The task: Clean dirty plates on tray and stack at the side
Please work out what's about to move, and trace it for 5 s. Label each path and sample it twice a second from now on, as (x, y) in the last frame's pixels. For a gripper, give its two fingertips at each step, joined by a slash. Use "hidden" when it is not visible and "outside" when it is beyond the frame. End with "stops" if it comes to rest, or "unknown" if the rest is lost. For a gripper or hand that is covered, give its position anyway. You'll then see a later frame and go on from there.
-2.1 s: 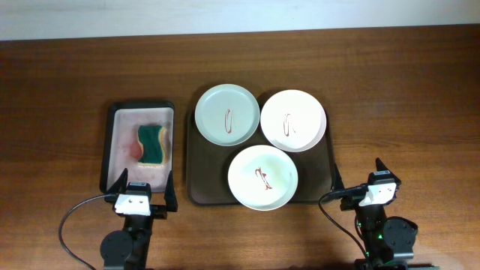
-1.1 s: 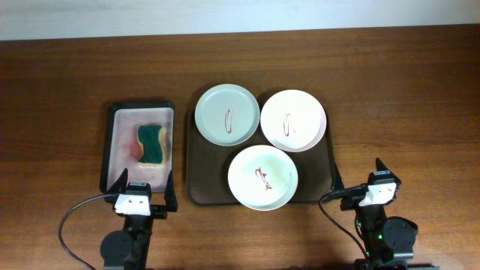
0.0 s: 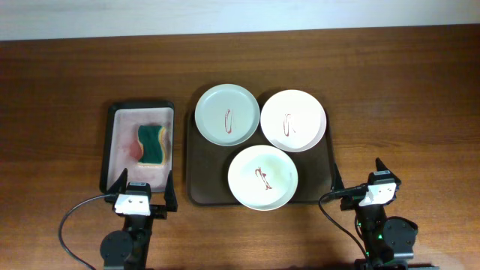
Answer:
green and yellow sponge: (151, 145) (151, 145) (151, 145) (151, 145) (152, 145) (152, 145) (152, 149) (151, 152) (152, 157) (161, 163) (168, 169)
small black-rimmed water tray: (139, 147) (139, 147) (139, 147) (139, 147) (139, 147) (139, 147) (139, 147) (139, 147) (139, 147) (141, 148) (148, 150)
robot's left gripper: (128, 171)/(169, 174) (129, 174)/(168, 174) (126, 167)/(166, 165) (125, 147)/(165, 144) (128, 130)/(162, 124) (137, 141)/(165, 135) (154, 144)/(154, 144) (150, 149)/(150, 149) (151, 148)/(151, 148) (163, 158)/(163, 158) (175, 163)/(175, 163)
robot's right gripper: (335, 165)/(375, 160) (333, 165)/(371, 161) (332, 163)/(369, 159) (328, 150)/(364, 150) (324, 150)/(359, 150) (323, 150)/(359, 150) (323, 150)/(359, 150) (305, 162)/(331, 163) (288, 170)/(304, 170) (288, 174)/(303, 174) (291, 174)/(305, 174)

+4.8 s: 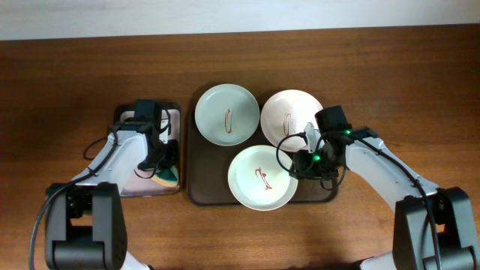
green and yellow sponge: (167, 167) (170, 172) (171, 173) (184, 156) (225, 157) (262, 170) (266, 177) (248, 170) (250, 165) (246, 164) (242, 163)
robot's left gripper: (171, 163)/(171, 163) (176, 166)/(176, 166) (176, 167)/(176, 167) (182, 144)/(182, 144) (231, 147)/(231, 147) (270, 162)/(270, 162) (268, 172)/(268, 172) (245, 165)/(245, 165) (259, 161)/(259, 161) (268, 169)/(268, 169) (252, 169)/(252, 169)
robot's right gripper: (290, 174)/(305, 174) (291, 174)/(305, 174) (291, 174)/(306, 175) (293, 177)/(302, 178) (292, 178)/(292, 178) (292, 178)/(292, 178) (291, 178)/(291, 178) (288, 178)/(291, 178) (287, 177)/(294, 178) (292, 169)/(292, 169) (292, 171)/(293, 171)

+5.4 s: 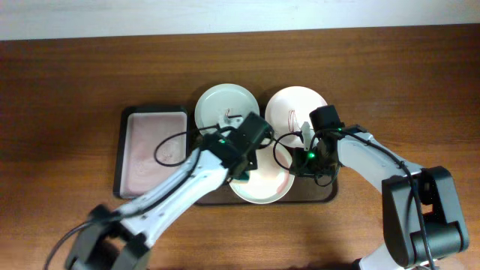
green and yellow sponge: (239, 163) (201, 154) (173, 149) (162, 150) (162, 153) (162, 152) (162, 152) (162, 152) (160, 154) stops
cream-white plate: (260, 171) (257, 171) (270, 159) (272, 143) (269, 127) (299, 118) (354, 121) (381, 136) (382, 147) stops
robot's left gripper: (237, 157)/(237, 157) (201, 143)/(201, 143) (164, 136)/(164, 136) (155, 148)/(177, 146) (153, 141)/(176, 139) (166, 141)/(166, 141) (151, 156)/(176, 154) (163, 159)/(164, 159) (151, 161)/(176, 158) (144, 147)/(174, 144) (144, 147)/(174, 144)
robot's right gripper: (291, 172)/(296, 172) (288, 174)/(288, 174) (304, 153)/(304, 153) (305, 139)/(305, 139) (301, 126)/(301, 126) (320, 125)/(320, 125) (397, 135)/(397, 135) (413, 157)/(413, 157) (394, 148)/(413, 162) (319, 115)/(343, 119) (250, 128)/(267, 130)

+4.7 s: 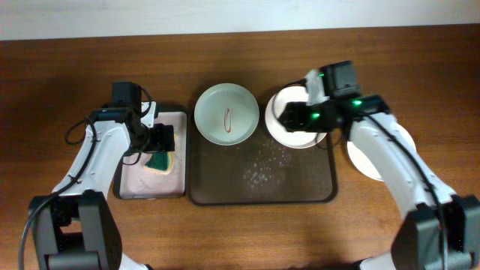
pale blue plate: (227, 114) (227, 114) (227, 141) (229, 153) (231, 158) (231, 163) (231, 165) (232, 161) (233, 156) stops
robot's left gripper: (144, 147)/(174, 144) (144, 147)/(174, 144) (144, 147)/(174, 144) (144, 147)/(174, 144) (143, 147)/(174, 144) (143, 147)/(174, 144) (143, 147)/(174, 144) (143, 147)/(174, 144) (145, 146)/(173, 143) (157, 153)/(169, 152) (164, 153)/(164, 153)
robot's right gripper: (280, 120)/(302, 120) (243, 129)/(259, 132) (254, 152)/(255, 152) (254, 165)/(266, 167) (257, 143)/(261, 143) (258, 166)/(265, 166) (259, 147)/(261, 147) (262, 159)/(271, 160) (265, 156)/(265, 156) stops

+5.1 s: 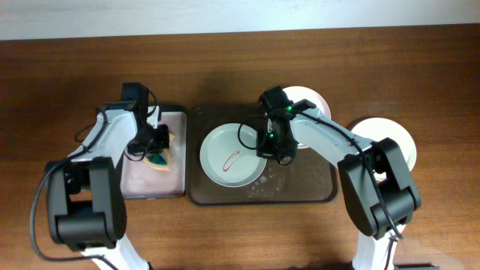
green and yellow sponge: (159, 152) (148, 134) (153, 137) (153, 137) (153, 137) (162, 137) (194, 140) (221, 145) (218, 145) (216, 145) (196, 142)
robot's left gripper: (161, 149)/(161, 149) (150, 129)/(151, 129) (144, 133)/(144, 133) (144, 134)/(144, 134) (144, 134)/(144, 134) (162, 140)/(162, 140) (197, 133)/(197, 133) (234, 148)/(234, 148) (234, 157)/(234, 157) (214, 153)/(214, 153) (195, 137)/(195, 137)

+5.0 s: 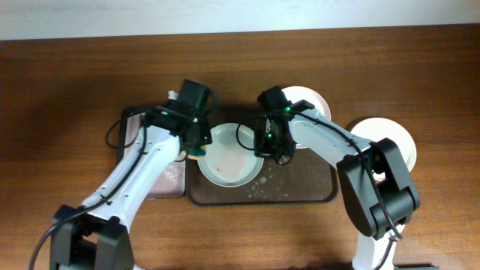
green and yellow sponge: (196, 142) (223, 153) (221, 151) (205, 147) (168, 151) (162, 156) (165, 157) (167, 158) (168, 160) (166, 160) (163, 157)
pale blue plate: (230, 155) (230, 155) (230, 152) (231, 156) (230, 159) (242, 152) (252, 135) (247, 124) (241, 120) (243, 118) (245, 115)
robot's left gripper: (195, 137)/(195, 137) (224, 149)/(224, 149) (219, 142)/(219, 142) (205, 141)/(205, 141) (164, 148)/(164, 148) (160, 155)/(160, 155) (165, 154)/(165, 154) (163, 159)/(173, 156) (164, 166)/(170, 165) (156, 159)/(175, 156) (151, 147)/(174, 143)
robot's right gripper: (262, 155)/(262, 155) (262, 156)/(262, 156) (262, 156)/(262, 156) (262, 155)/(266, 156) (260, 160)/(260, 160) (272, 154)/(272, 154) (293, 124)/(293, 124) (270, 116)/(271, 115) (271, 114)/(271, 114) (275, 112)/(275, 112) (276, 111)/(276, 111)

